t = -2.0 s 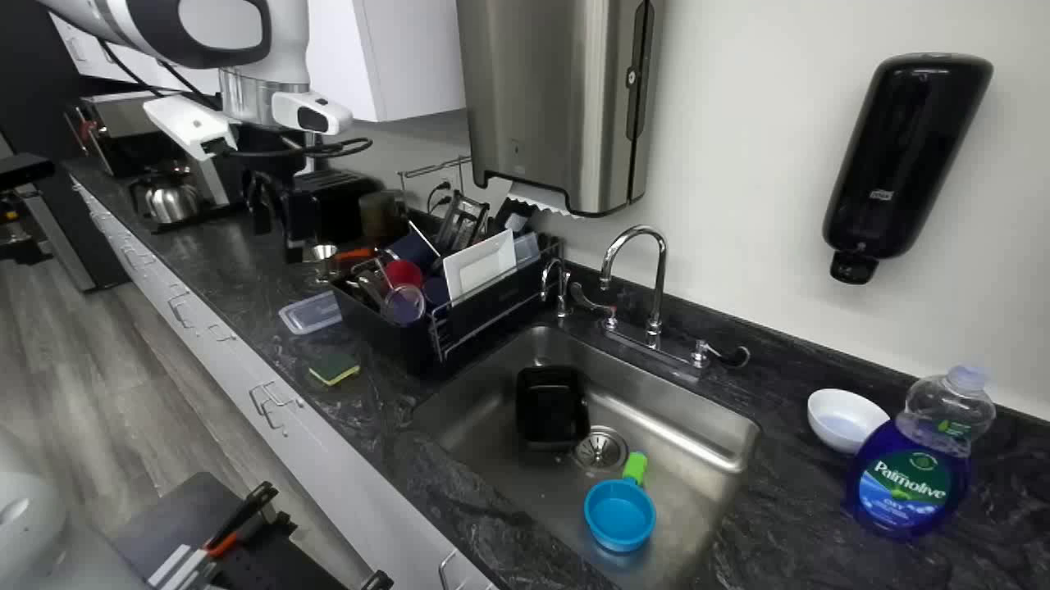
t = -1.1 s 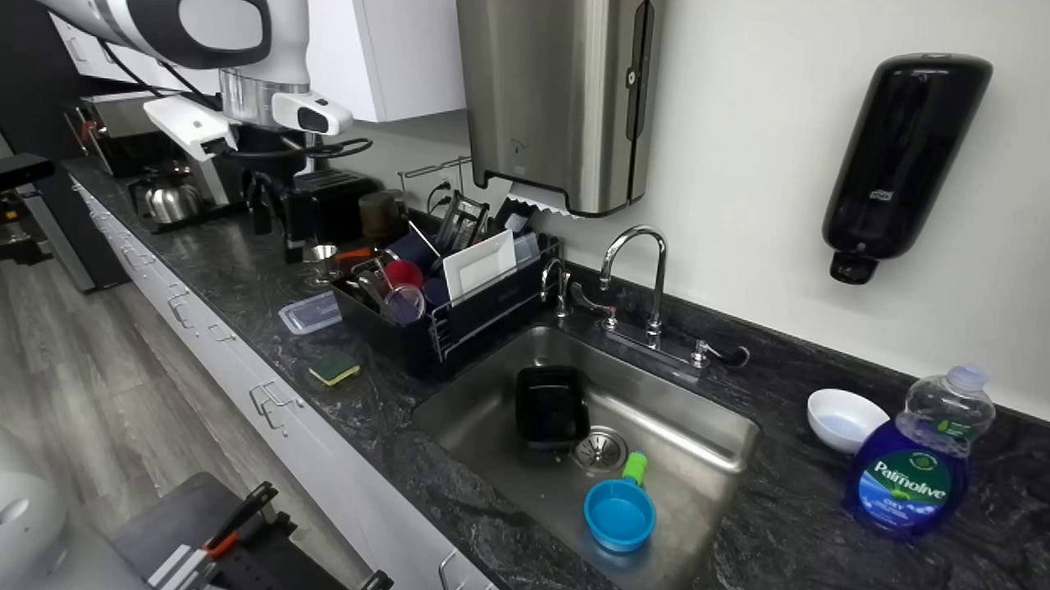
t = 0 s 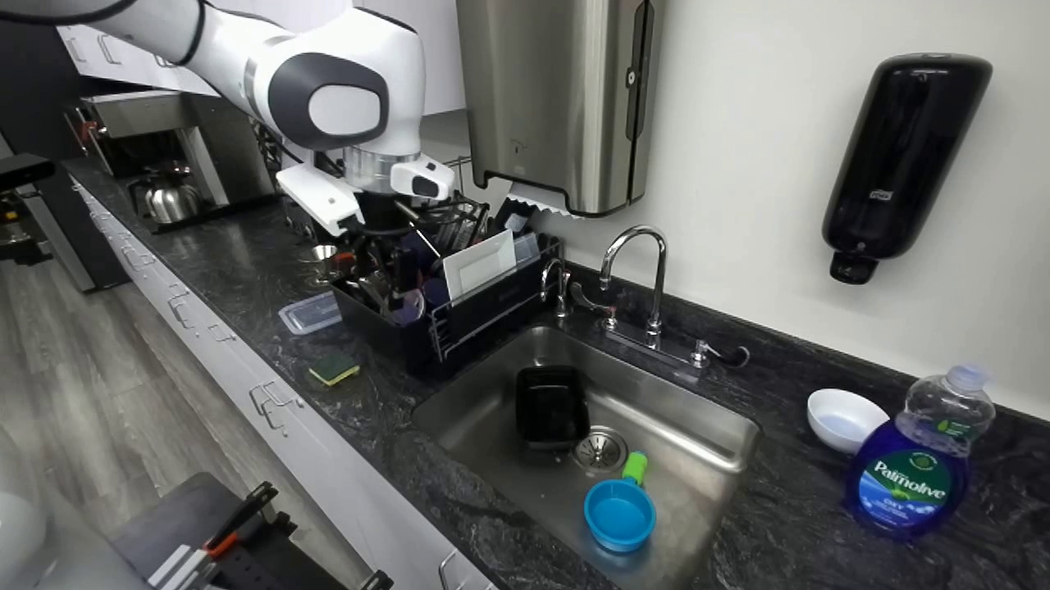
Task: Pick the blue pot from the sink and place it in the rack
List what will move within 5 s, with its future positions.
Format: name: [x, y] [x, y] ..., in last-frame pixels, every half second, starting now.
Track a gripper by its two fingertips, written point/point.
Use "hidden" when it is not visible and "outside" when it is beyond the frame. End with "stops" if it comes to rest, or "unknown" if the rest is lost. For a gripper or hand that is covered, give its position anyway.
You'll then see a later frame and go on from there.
gripper: [398, 307]/[366, 278] [451, 324]/[418, 294] [501, 346]/[468, 316] [519, 349]/[486, 318] [539, 342]/[506, 313] [593, 362]/[554, 334] [630, 385]/[585, 358] [652, 402]/[608, 375] [641, 414]/[601, 385] stops

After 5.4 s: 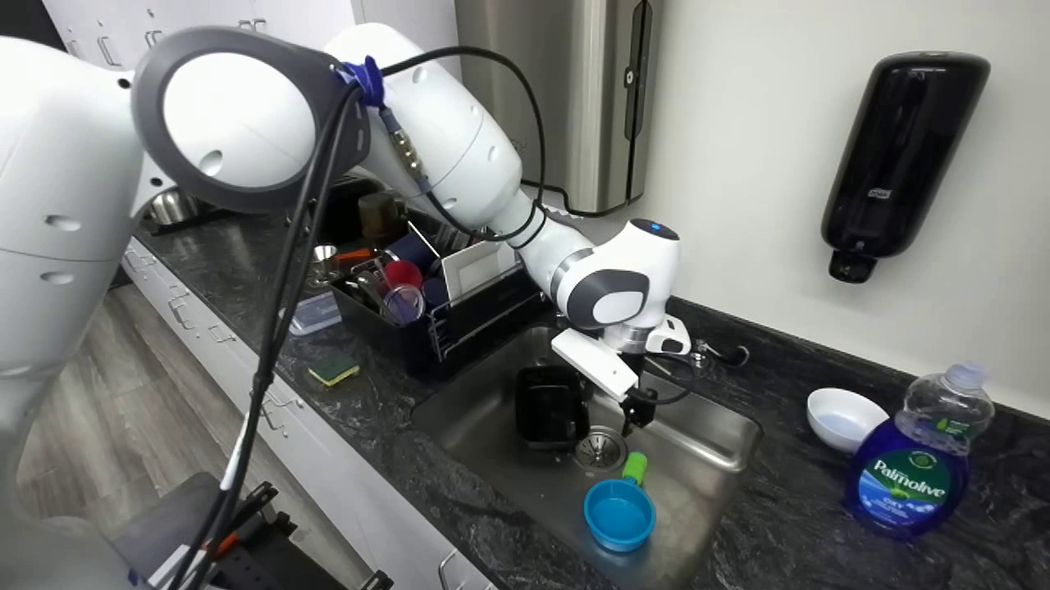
gripper: [626, 434]/[588, 404] [615, 463]/[578, 433] [606, 462]/[568, 434] [601, 462]/[562, 437] [603, 463]/[563, 444] [621, 461]/[579, 447] [631, 461]/[588, 449] [646, 468]/[602, 456] [655, 474]/[610, 461] [672, 483]/[625, 468] [662, 473]/[620, 450]

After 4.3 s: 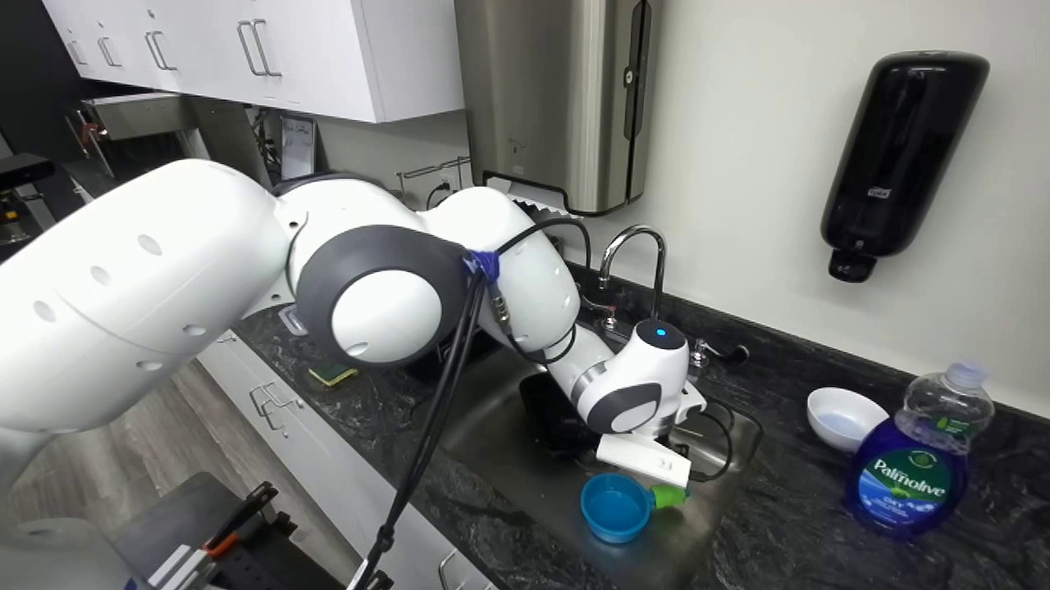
gripper: [664, 480]/[619, 465] [670, 482]/[625, 462] [654, 460]/[614, 437] [646, 444]/[599, 427] [643, 464]/[591, 458] [641, 468]/[589, 464] [635, 469]/[586, 471] [634, 469]/[594, 484] [654, 461]/[620, 483] [674, 468]/[648, 495] [673, 473]/[648, 501]

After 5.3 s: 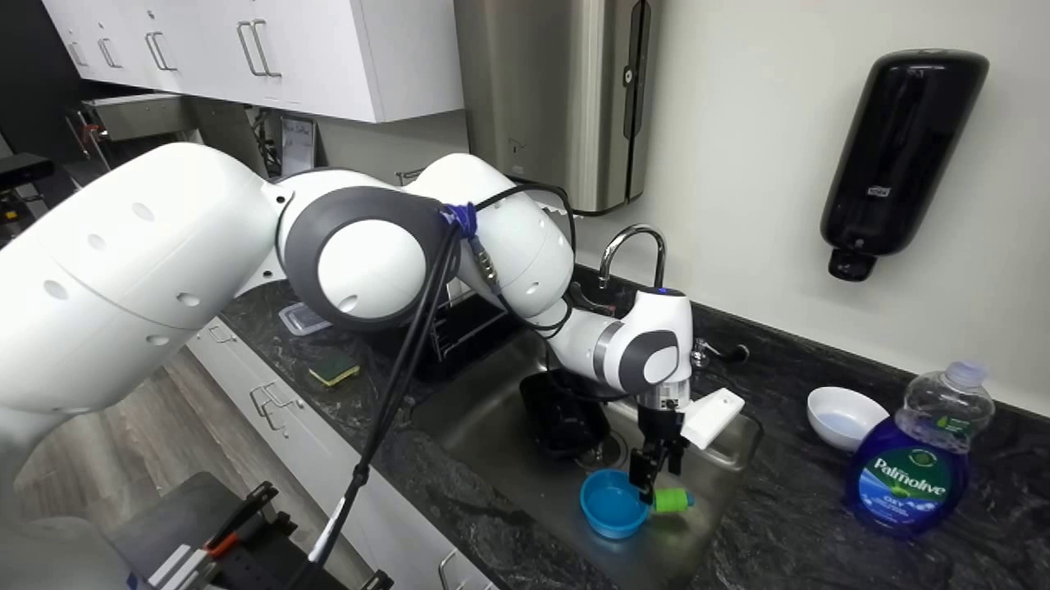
blue pot with green handle: [628, 503] [628, 503] [628, 503] [628, 503] [628, 503] [628, 503] [628, 502] [627, 499] [624, 492] [619, 482] [612, 470]
gripper: [673, 473]/[648, 501] [679, 477]/[658, 506] [682, 465]/[675, 502] [680, 467]/[683, 506] [681, 471]/[686, 510] [675, 482]/[681, 522] [671, 494]/[675, 524] [670, 504]/[672, 518] [669, 496]/[671, 510] [666, 488]/[667, 502] [656, 486]/[653, 499]

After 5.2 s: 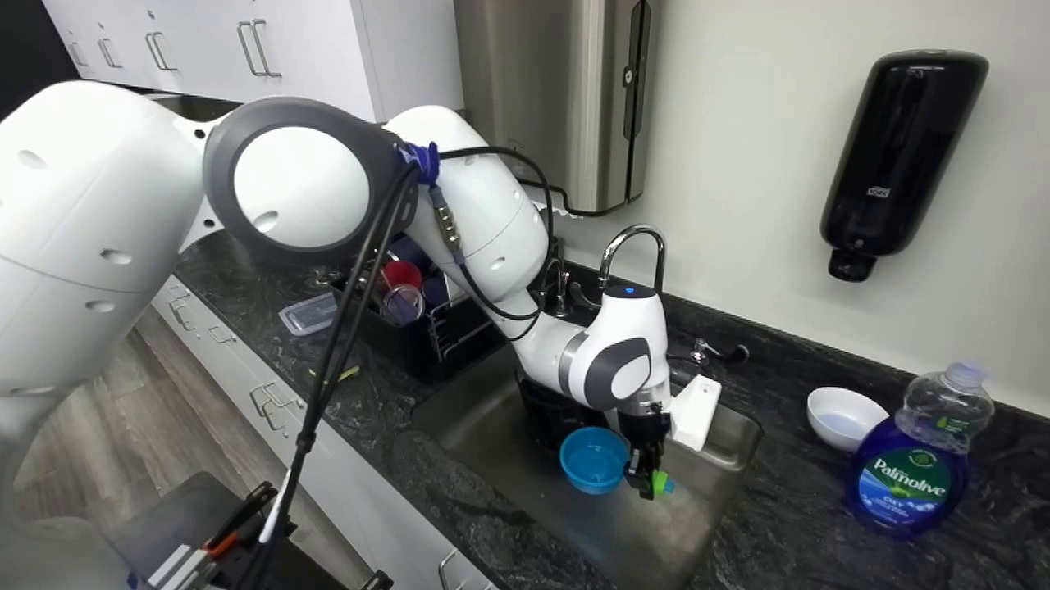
blue pot with green handle: [609, 464] [602, 449] [602, 434] [603, 415] [594, 416] [561, 416] [536, 408] [504, 395] [487, 375] [489, 369] [491, 362]
gripper: [653, 482]/[648, 495] [646, 476]/[637, 487] [641, 467]/[629, 477] [638, 451]/[623, 458] [625, 454]/[609, 460] [595, 453]/[580, 460] [573, 443]/[558, 451] [539, 429]/[525, 438] [526, 406]/[512, 415] [530, 390]/[516, 399] [529, 391]/[516, 399]

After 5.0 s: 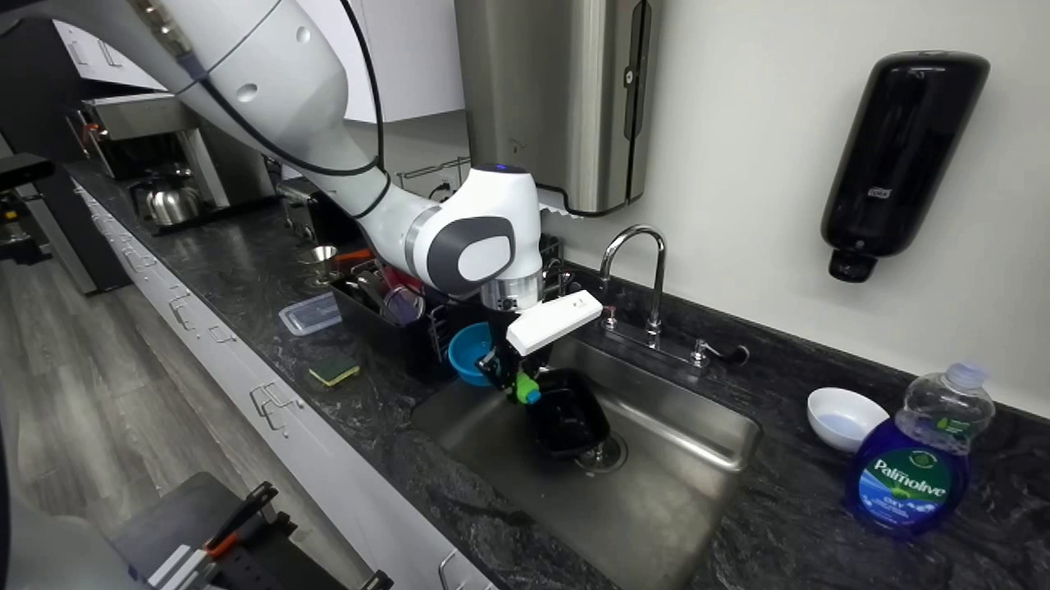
blue pot with green handle: [491, 362] [490, 360] [487, 328] [430, 270] [372, 213] [343, 208] [359, 211] [379, 220] [396, 228] [410, 236] [424, 243]
gripper: [529, 391]/[516, 399] [529, 391]/[516, 399] [527, 352]/[514, 361] [468, 249]/[453, 259] [415, 233]/[395, 240] [364, 250]/[342, 251] [349, 247]/[330, 243] [363, 247]/[347, 239] [372, 266]/[359, 257] [385, 269]/[374, 258] [399, 274]/[389, 263]

